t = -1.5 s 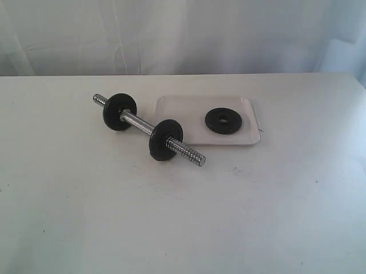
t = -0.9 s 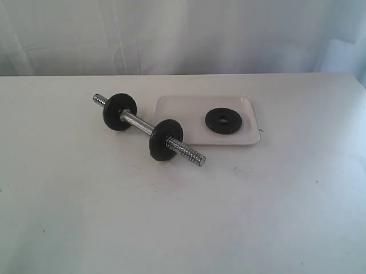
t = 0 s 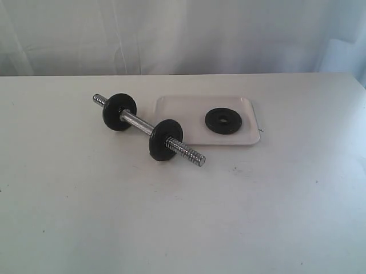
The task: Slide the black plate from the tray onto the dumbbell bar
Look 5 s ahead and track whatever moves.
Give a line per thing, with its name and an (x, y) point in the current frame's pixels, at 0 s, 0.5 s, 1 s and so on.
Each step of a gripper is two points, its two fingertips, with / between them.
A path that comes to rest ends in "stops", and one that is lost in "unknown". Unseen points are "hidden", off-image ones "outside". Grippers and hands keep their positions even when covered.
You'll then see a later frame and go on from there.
robot's left gripper: outside outside outside (5, 66)/(7, 66) (64, 71)/(68, 71) (129, 89)/(129, 113) (150, 106)/(140, 135) (157, 115)/(149, 144) (158, 126)/(152, 148) (162, 128)/(156, 150) (163, 130)/(157, 151)
robot's right gripper: outside outside outside outside (336, 99)/(336, 99) (325, 121)/(326, 121) (326, 121)/(326, 121) (326, 120)/(326, 120) (326, 117)/(326, 117) stops

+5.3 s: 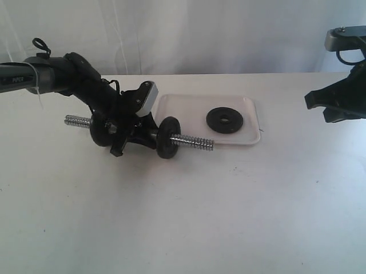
dumbbell bar with plates: (136, 133) (136, 136) (133, 140) (130, 136) (128, 135) stops
robot's left gripper: (162, 134)/(158, 147) (162, 139)/(158, 151) (160, 143)/(160, 154) (157, 140)/(157, 149) (153, 138)/(152, 146) stops
robot's right gripper: (326, 117)/(326, 117) (326, 115)/(326, 115) (320, 121)/(320, 121) (293, 114)/(293, 114) (264, 103)/(280, 101) (227, 92)/(262, 89) (201, 105)/(237, 93) (203, 116)/(237, 103) (203, 123)/(236, 111) (202, 126)/(236, 115) (203, 128)/(237, 117)

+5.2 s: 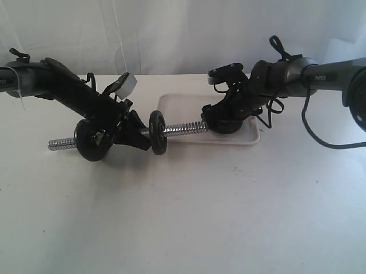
black weight plate: (225, 120) (225, 120) (228, 119) (225, 119) (223, 120) (220, 120) (214, 119) (209, 113) (201, 113) (201, 114) (203, 116)
robot's right gripper: (205, 127)/(236, 117) (205, 126)/(236, 117) (208, 120)/(240, 117) (216, 83)/(239, 101) (222, 92)/(231, 120) (212, 100)/(222, 131) (203, 100)/(217, 129) (195, 98)/(211, 126) (186, 97)/(204, 123) (186, 97)/(204, 123) (189, 102)/(206, 128)

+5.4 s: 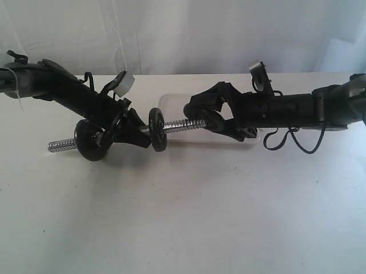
black weight plate: (204, 118) (207, 114) (207, 119) (204, 120) (202, 120) (200, 120) (199, 120) (199, 120) (198, 123) stops
robot's right gripper: (191, 102)/(210, 126) (193, 99)/(215, 121) (190, 105)/(212, 126) (187, 104)/(209, 128) (186, 102)/(206, 132) (185, 100)/(204, 132) (184, 100)/(203, 132) (184, 100)/(203, 132) (182, 101)/(202, 133) stops

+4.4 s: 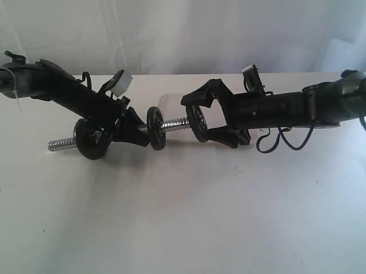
dumbbell bar with plates: (124, 134) (125, 134) (125, 134) (125, 134) (125, 134) (125, 134) (125, 144) (127, 143) (133, 143) (141, 144) (143, 143)
black weight plate: (197, 123) (196, 124) (192, 125) (179, 127) (162, 129) (161, 129) (165, 150) (167, 147) (176, 142) (186, 136) (188, 134)
robot's left gripper: (153, 135)/(151, 144) (153, 135)/(151, 144) (153, 137)/(151, 146) (151, 136)/(150, 145) (149, 136)/(148, 145) (149, 136)/(148, 145) (153, 151)/(149, 162) (156, 148)/(152, 159) (166, 138)/(163, 154) (176, 127)/(176, 144) (173, 120)/(174, 138)
robot's right gripper: (180, 101)/(202, 133) (179, 101)/(201, 133) (182, 100)/(205, 131) (175, 91)/(195, 124) (160, 104)/(182, 135) (199, 106)/(212, 122) (223, 119)/(223, 119) (224, 122)/(224, 122) stops

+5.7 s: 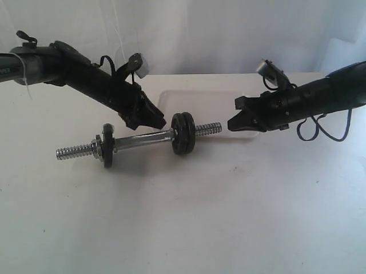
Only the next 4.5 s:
robot's left gripper: (160, 116)/(165, 123) (142, 114)/(143, 115) (98, 109)/(100, 109) (53, 92)/(55, 92) outside outside outside outside outside outside
robot's right gripper: (229, 128)/(229, 128) (254, 124)/(254, 124) (266, 122)/(267, 122) (302, 130)/(302, 130) (307, 127)/(307, 127) (324, 98)/(324, 98) outside outside outside outside

